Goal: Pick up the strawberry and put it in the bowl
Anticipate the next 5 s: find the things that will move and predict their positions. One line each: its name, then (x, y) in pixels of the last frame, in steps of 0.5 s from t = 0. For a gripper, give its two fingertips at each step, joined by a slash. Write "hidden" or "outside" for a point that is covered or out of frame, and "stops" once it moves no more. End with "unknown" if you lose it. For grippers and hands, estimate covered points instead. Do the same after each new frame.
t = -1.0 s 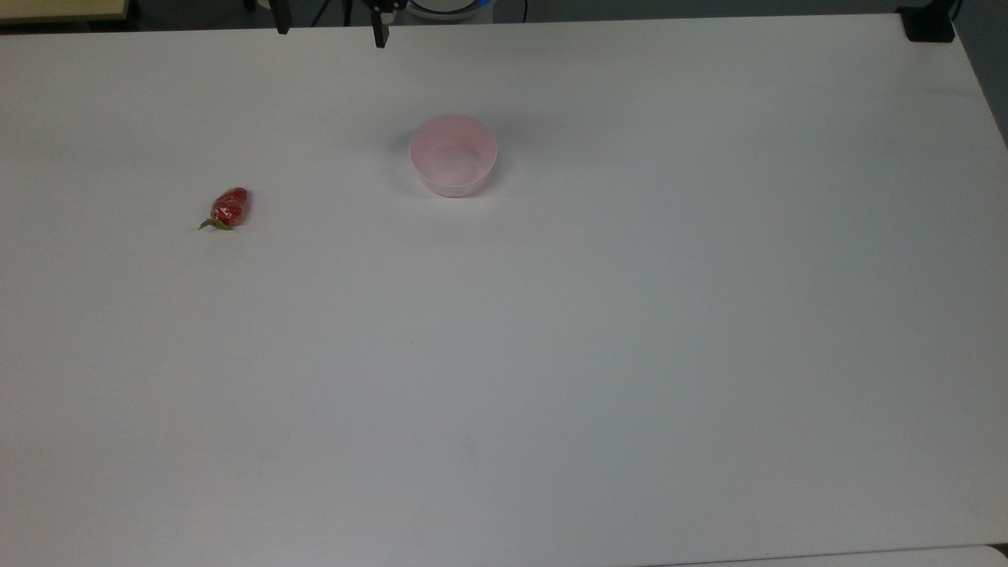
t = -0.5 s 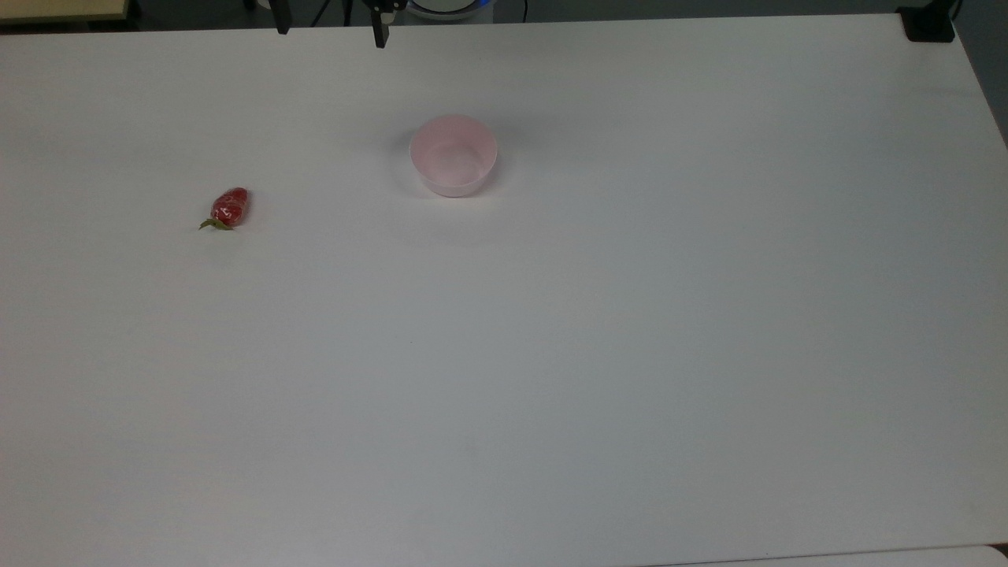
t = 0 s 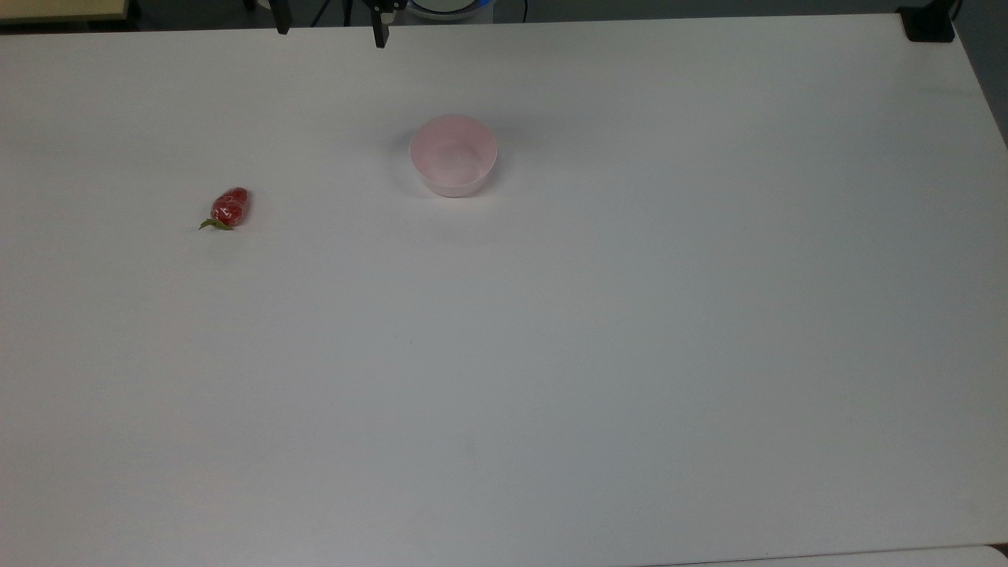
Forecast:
red strawberry: (228, 209) (228, 209) (228, 209) (228, 209) (228, 209) (236, 212) (250, 215) (252, 216) (252, 217) (254, 221) (289, 214)
gripper: (290, 30)/(378, 42) (232, 45)/(319, 48) (162, 117)/(235, 128) (184, 166)/(234, 175) (207, 196)/(253, 204) (227, 214)/(263, 221) (242, 213)/(277, 218) (229, 200)/(274, 203) (226, 207)/(275, 205) (246, 219)/(275, 217) (268, 217)/(298, 214)

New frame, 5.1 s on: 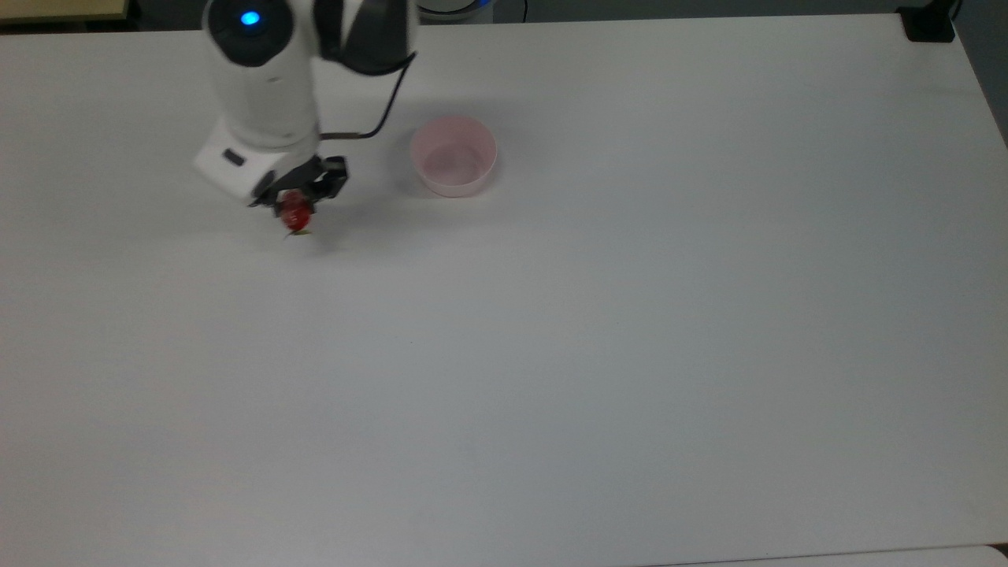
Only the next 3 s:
red strawberry: (295, 213) (430, 175) hidden hidden (446, 162) stops
gripper: (282, 213)/(312, 209) (418, 166)/(446, 159) (428, 144)/(455, 136) (425, 138)/(459, 127) (407, 136)/(474, 122) (361, 62)/(443, 76) (306, 17)/(391, 35)

